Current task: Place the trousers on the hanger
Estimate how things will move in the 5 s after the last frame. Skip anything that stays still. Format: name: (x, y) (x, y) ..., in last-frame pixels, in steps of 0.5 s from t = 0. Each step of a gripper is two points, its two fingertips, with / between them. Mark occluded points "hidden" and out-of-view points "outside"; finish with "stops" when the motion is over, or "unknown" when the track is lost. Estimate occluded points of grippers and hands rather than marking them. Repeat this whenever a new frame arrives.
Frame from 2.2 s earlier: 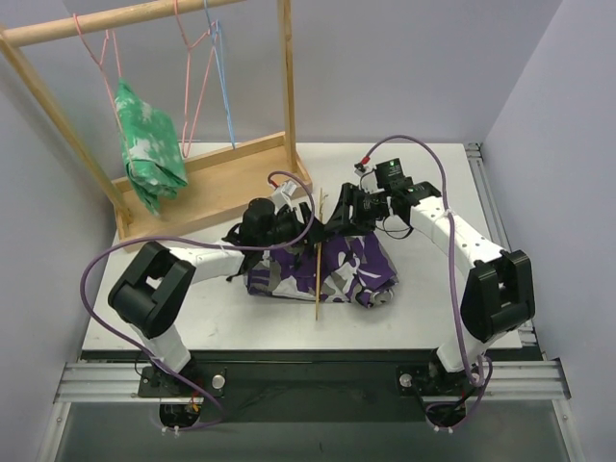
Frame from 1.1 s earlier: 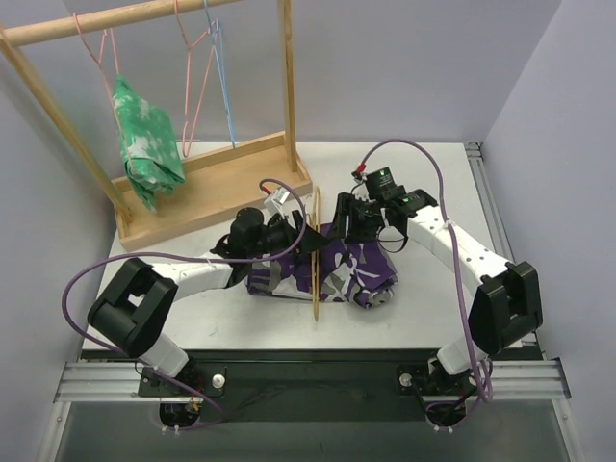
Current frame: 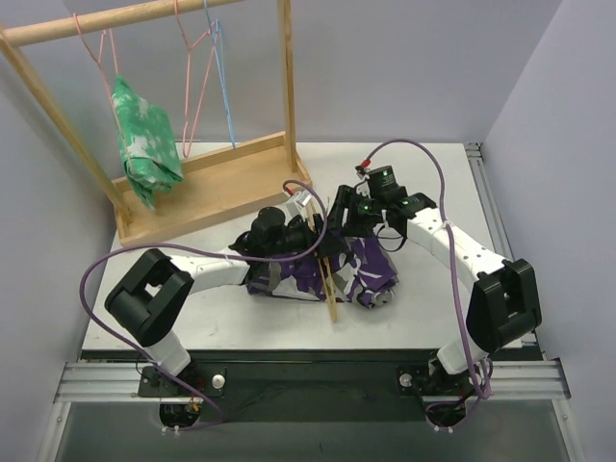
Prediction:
left gripper: (348, 245)/(337, 253) (341, 242)/(331, 250) (331, 237)/(322, 246) (324, 228)/(316, 237) (331, 223)/(322, 232) (336, 219)/(327, 228) (337, 217)/(328, 227) (337, 215)/(327, 226) (334, 214)/(325, 225) stops
right gripper: (325, 227)/(343, 235) (323, 228)/(338, 234) (322, 228)/(335, 234) (327, 230)/(338, 235) (328, 240)/(345, 244) (329, 247)/(350, 252) (329, 250)/(352, 257) (327, 252)/(349, 256) (319, 248)/(335, 250) (319, 243)/(332, 244) (331, 238)/(342, 241)

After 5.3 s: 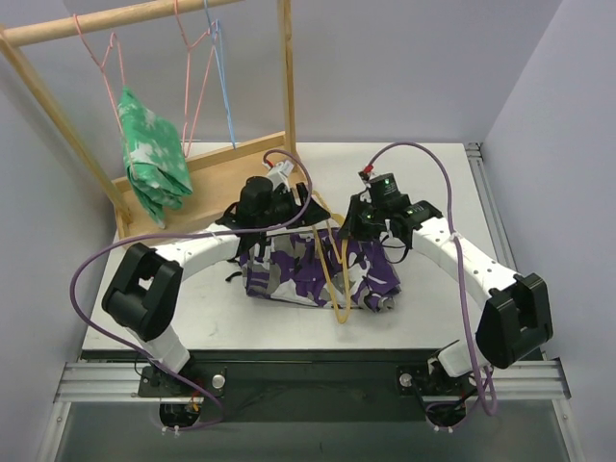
purple camouflage trousers: (320, 270) (320, 270) (320, 270) (320, 270) (320, 270) (322, 269) (324, 269) (325, 269) (325, 269) (329, 270) (332, 270)
yellow hanger: (334, 253) (335, 253) (335, 253) (335, 254) (338, 251) (343, 249) (346, 247) (347, 247) (348, 246) (351, 251) (352, 254)
left gripper: (331, 214)/(321, 223) (327, 222)/(312, 237) (327, 227)/(304, 250) (331, 229)/(309, 258) (329, 221)/(306, 258) (332, 227)/(317, 261) (334, 229)/(322, 264) (341, 230)/(328, 266) (347, 231)/(334, 268) (350, 236)/(336, 272) (352, 241)/(338, 277)
right gripper: (339, 234)/(348, 239) (341, 234)/(350, 239) (344, 234)/(351, 239) (343, 235)/(351, 240) (345, 232)/(353, 238) (350, 231)/(358, 237) (351, 231)/(359, 237) (352, 231)/(360, 237) (353, 231)/(361, 237) (354, 234)/(362, 240) (356, 237)/(364, 242)

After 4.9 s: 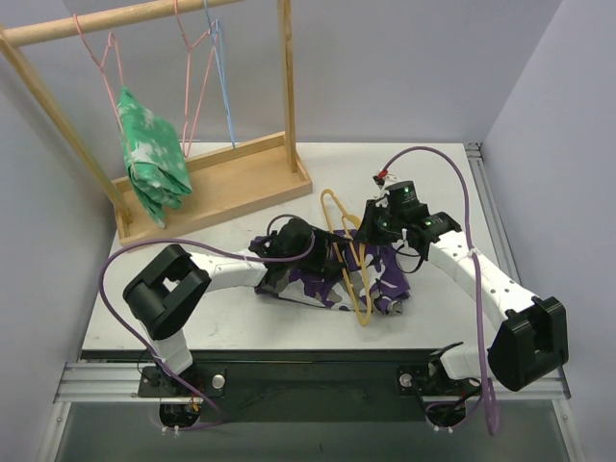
yellow hanger: (352, 254) (357, 249) (352, 239) (347, 235) (336, 229) (342, 213) (341, 203) (338, 209) (342, 224) (350, 238) (353, 240)
left gripper: (352, 240)/(338, 276) (358, 232)/(348, 262) (354, 205)/(344, 228) (356, 198)/(349, 215) (355, 208)/(350, 213) (353, 191)/(348, 196) (348, 181)/(344, 186) (341, 185)/(337, 191) (347, 200)/(342, 206) (347, 204)/(340, 216) (342, 206)/(333, 218)
right gripper: (355, 237)/(363, 242) (361, 233)/(369, 238) (355, 222)/(364, 227) (352, 219)/(363, 224) (350, 224)/(376, 229) (368, 226)/(397, 237) (364, 226)/(391, 237) (353, 216)/(377, 226) (350, 217)/(364, 224) stops

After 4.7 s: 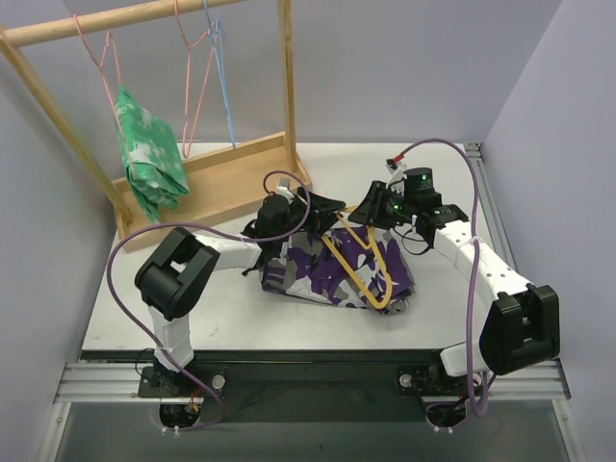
purple camouflage trousers: (337, 268) (337, 268) (337, 268) (337, 268) (337, 268) (337, 268) (338, 269) (336, 265) (325, 251) (320, 245) (309, 243)
yellow hanger: (353, 243) (352, 239) (349, 241) (350, 242) (351, 243) (353, 243) (355, 246) (359, 245) (370, 235) (363, 228) (356, 230)
left gripper: (346, 203)/(339, 218) (341, 208)/(329, 218) (343, 214)/(329, 223) (346, 226)/(330, 234) (346, 234)/(325, 243) (351, 238)/(328, 246) (351, 239)/(336, 245) (350, 231)/(339, 236) (346, 203)/(340, 209) (328, 196)/(323, 202) (303, 201)/(298, 206)
right gripper: (348, 218)/(360, 223) (354, 222)/(364, 227) (353, 225)/(363, 231) (355, 226)/(365, 232) (356, 226)/(366, 232) (358, 226)/(367, 232) (360, 230)/(369, 236) (365, 229)/(374, 236) (379, 220)/(387, 228) (374, 214)/(382, 222) (361, 214)/(369, 222)

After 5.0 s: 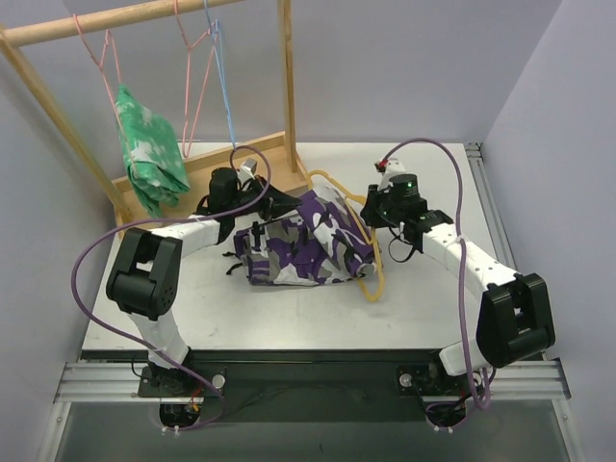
purple camouflage trousers: (309, 243) (319, 247) (321, 248) (322, 249) (328, 245) (338, 231) (339, 227) (335, 225) (336, 225) (346, 229) (361, 233)
yellow hanger: (356, 230) (368, 249) (368, 250) (367, 250) (380, 239) (385, 225) (384, 226) (387, 236) (392, 239) (400, 237) (411, 234)
left gripper: (302, 201)/(297, 206) (296, 199)/(285, 214) (339, 246)/(323, 263) (351, 260)/(330, 268) (372, 230)/(363, 234) (392, 201)/(386, 205) (382, 196)/(376, 200) (357, 196)/(352, 201) (328, 212)/(322, 216) (319, 231)/(308, 235) (308, 246)/(291, 248)
right gripper: (361, 214)/(369, 222) (370, 227)/(377, 236) (368, 228)/(376, 236) (368, 229)/(376, 237) (382, 223)/(390, 229) (396, 212)/(403, 219) (398, 214)/(405, 221) (398, 221)/(405, 227) (401, 222)/(408, 228) (407, 217)/(414, 223) (415, 211)/(423, 217)

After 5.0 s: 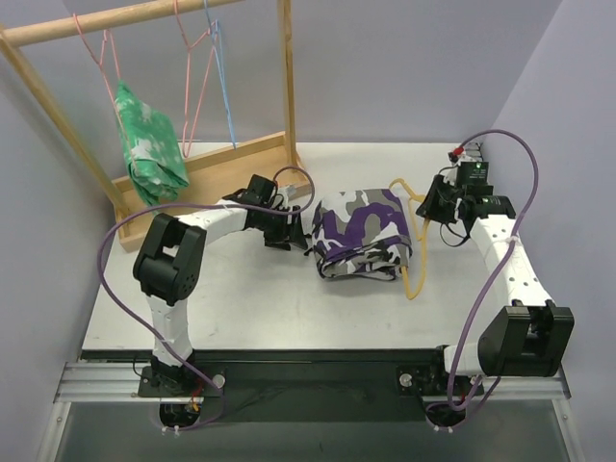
purple camouflage trousers: (361, 233) (359, 231) (357, 228) (352, 229) (349, 229) (348, 225) (344, 221) (331, 217) (312, 212) (297, 216) (304, 225)
yellow hanger: (412, 235) (398, 226) (384, 217) (379, 218) (372, 216) (368, 213) (362, 209) (343, 206) (315, 204) (296, 203) (304, 204)
left gripper: (307, 246)/(290, 248) (340, 234)/(324, 240) (374, 221)/(357, 231) (394, 226)/(377, 232) (399, 239)/(381, 242) (390, 238)/(374, 240) (375, 232)/(365, 236) (355, 229)/(347, 234) (326, 230)/(319, 235) (302, 224)/(296, 230) (294, 210)/(289, 216)
right gripper: (416, 212)/(423, 218) (399, 200)/(407, 207) (381, 189)/(391, 196) (376, 187)/(385, 194) (374, 183)/(383, 190) (368, 184)/(381, 190) (356, 187)/(376, 191) (366, 192)/(389, 198) (388, 198)/(412, 207) (397, 198)/(422, 209) (393, 199)/(419, 209)

